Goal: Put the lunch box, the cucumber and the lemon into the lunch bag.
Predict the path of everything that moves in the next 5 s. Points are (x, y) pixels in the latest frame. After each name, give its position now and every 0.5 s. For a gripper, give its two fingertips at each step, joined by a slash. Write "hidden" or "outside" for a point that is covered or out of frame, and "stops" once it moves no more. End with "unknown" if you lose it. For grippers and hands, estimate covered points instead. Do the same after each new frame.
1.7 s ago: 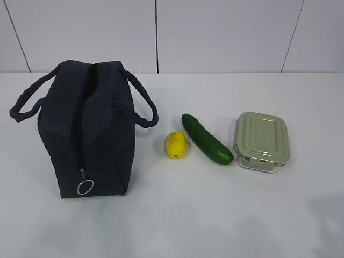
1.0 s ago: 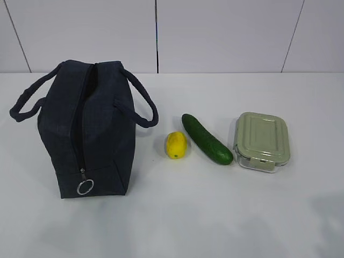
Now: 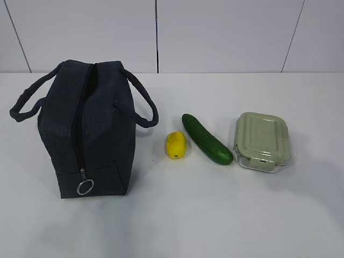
robot's right gripper: outside (283, 148)/(314, 161) (267, 102)/(289, 120) (301, 112)/(316, 134) (303, 101)/(315, 122) (302, 106)/(314, 127) (288, 129)/(299, 150) (285, 126)/(295, 145) (283, 127)/(292, 147) (274, 128)/(282, 147) (270, 129)/(278, 148)

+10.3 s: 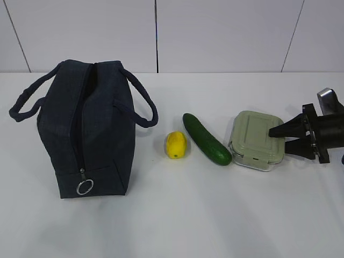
green-lidded lunch box: (257, 141) (257, 141) (258, 141) (258, 141) (258, 141) (258, 141) (258, 141) (261, 134) (267, 117) (273, 101) (266, 87)
robot's right gripper: (270, 134)/(276, 147) (270, 133)/(277, 146) (270, 134)/(277, 146) (270, 134)/(277, 147) (270, 134)/(277, 147) (270, 134)/(277, 147) (271, 134)/(277, 146) (274, 125)/(280, 137) (280, 112)/(287, 124) (285, 96)/(292, 109) (292, 77)/(298, 92)

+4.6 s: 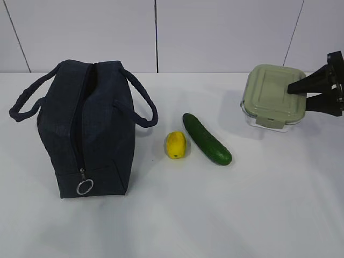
navy lunch bag: (86, 129) (86, 129) (86, 129) (86, 129) (86, 119) (86, 101) (86, 84) (96, 78) (114, 84) (133, 90) (132, 97)
green-lidded lunch box: (274, 97) (263, 83) (244, 75) (219, 71) (201, 69) (186, 70) (172, 71) (162, 75) (155, 83) (149, 90) hidden
robot's left gripper: outside outside outside (32, 84)/(48, 79) (56, 96)/(64, 93) (80, 79)/(80, 79) (107, 48)/(107, 48) (123, 9)/(123, 9) (148, 8)/(148, 8) (161, 32)/(161, 32) (163, 55)/(163, 55)
robot's right gripper: (287, 91)/(294, 104) (290, 73)/(297, 88) (253, 61)/(259, 77) (231, 62)/(237, 78) (213, 54)/(218, 72) (193, 45)/(198, 65) (183, 52)/(189, 71) (178, 63)/(184, 82) (158, 45)/(166, 63) (155, 71)/(163, 86) (137, 88)/(146, 102)

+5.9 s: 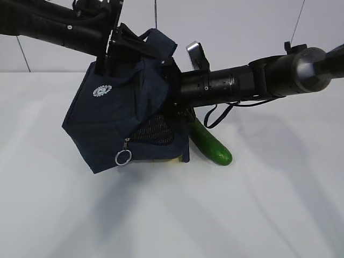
navy lunch bag: (128, 108) (130, 112) (131, 116) (123, 118) (113, 120) (97, 124) (95, 124) (93, 125) stops
green-lidded lunch box: hidden hidden (141, 126) (130, 125) (119, 125) hidden hidden hidden hidden hidden hidden
green cucumber: (206, 140) (239, 124) (271, 109) (288, 97) (294, 92) (297, 89) (296, 91) (295, 93) stops
yellow lemon: (175, 148) (178, 146) (181, 144) stops
robot's left gripper: (158, 57)/(158, 57) (155, 56)/(155, 56) (140, 59)/(140, 59) (114, 73)/(114, 73) (89, 93)/(89, 93) (69, 104)/(69, 104) (65, 106)/(66, 106) (62, 108)/(62, 108) (58, 110)/(58, 110) stops
robot's right gripper: (134, 92)/(142, 106) (130, 84)/(137, 102) (135, 72)/(141, 88) (206, 33)/(217, 43) (263, 37)/(279, 36) (285, 54)/(301, 48) (300, 72)/(316, 66) (299, 87)/(315, 78) (296, 88)/(310, 76) (298, 88)/(312, 77) (295, 100)/(308, 88)

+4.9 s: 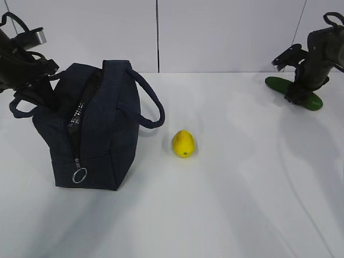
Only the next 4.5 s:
navy lunch bag: (90, 125) (90, 125) (89, 125) (89, 125) (96, 123) (103, 120) (111, 117) (111, 115) stops
green cucumber: (294, 93) (292, 92) (299, 90) (311, 41) (255, 43) (196, 46) (137, 50) (131, 59) (133, 77) (123, 96)
robot's left gripper: (58, 110)/(58, 110) (57, 110)/(57, 110) (57, 110)/(57, 110) (57, 110)/(57, 110) (73, 95)/(73, 95) (87, 76)/(87, 76) (92, 70)/(92, 69) (95, 64)/(95, 64) (89, 63)/(89, 63) (89, 62)/(89, 62)
robot's right gripper: (296, 100)/(309, 88) (295, 99)/(306, 89) (300, 98)/(311, 91) (308, 47)/(324, 43) outside/(298, 1) (172, 29)/(186, 38) (129, 50)/(143, 63) (128, 60)/(143, 73) (115, 79)/(131, 92) (114, 94)/(131, 105)

